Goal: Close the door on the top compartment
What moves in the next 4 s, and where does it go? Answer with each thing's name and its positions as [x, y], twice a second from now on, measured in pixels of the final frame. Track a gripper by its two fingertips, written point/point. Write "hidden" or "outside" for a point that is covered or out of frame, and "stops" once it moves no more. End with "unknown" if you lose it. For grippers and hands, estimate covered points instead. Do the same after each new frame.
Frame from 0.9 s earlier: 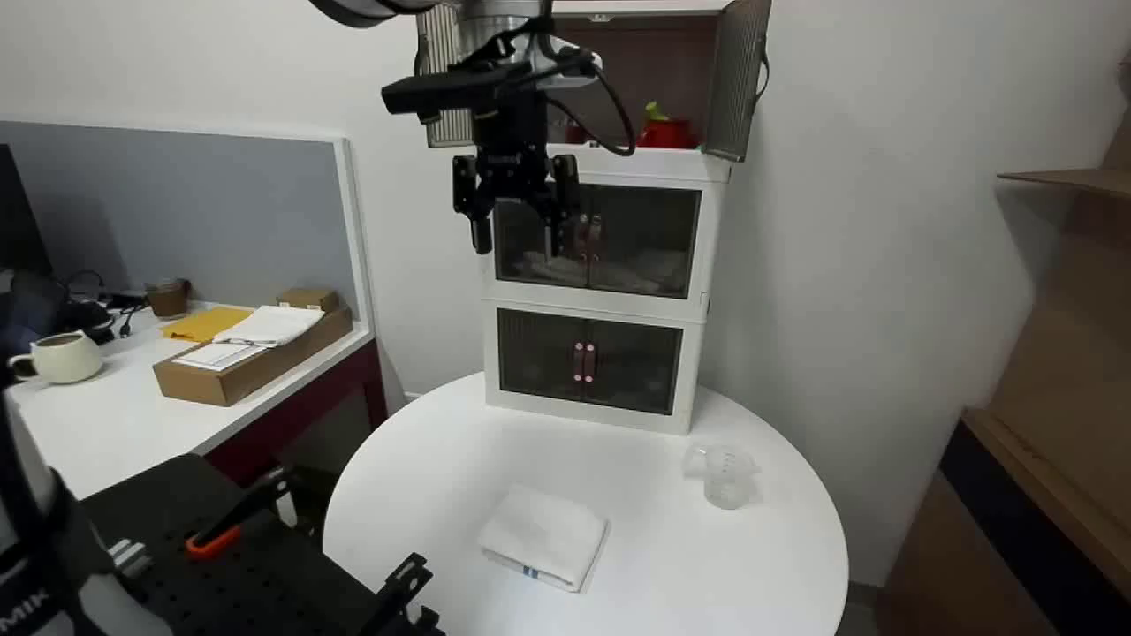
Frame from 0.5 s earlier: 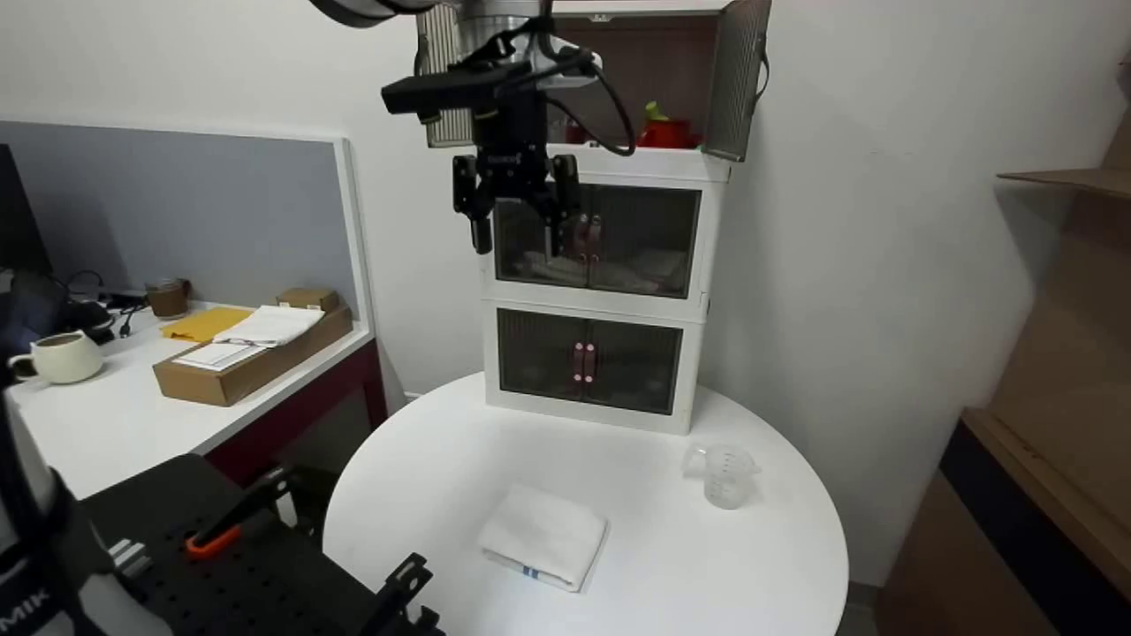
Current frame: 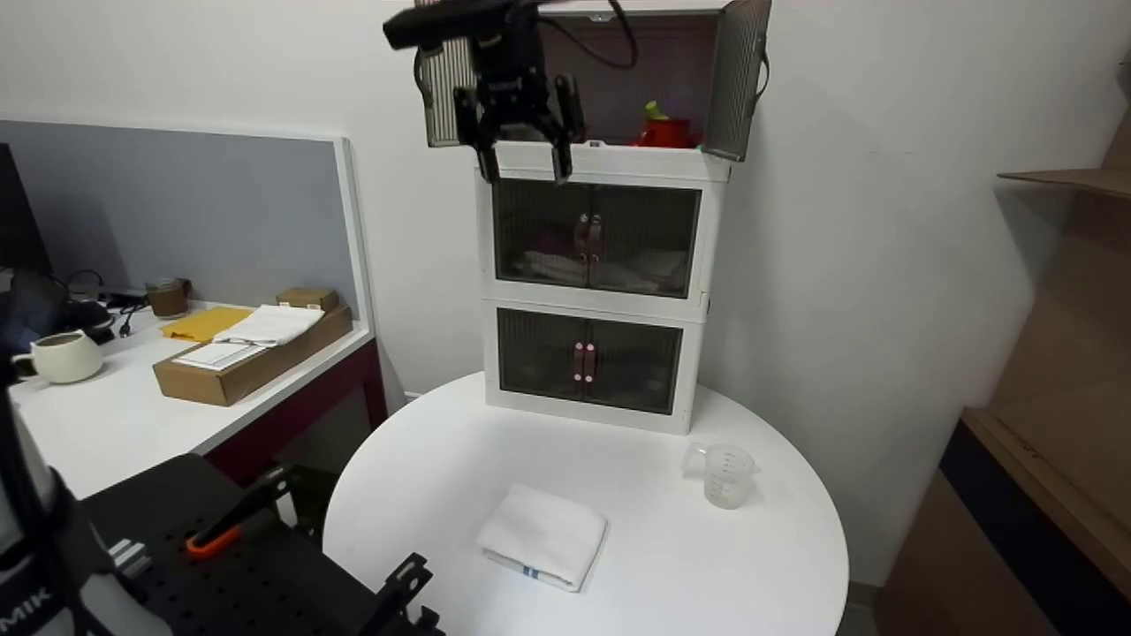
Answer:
dark ribbed cabinet door: [456, 72] [456, 72] [456, 72] [456, 72] [456, 72] [460, 72] [487, 73] [540, 78] [543, 79]
black robot gripper: [491, 180]/[564, 180] outside outside outside outside [411, 21]/[473, 25] [456, 4]/[527, 5] outside outside

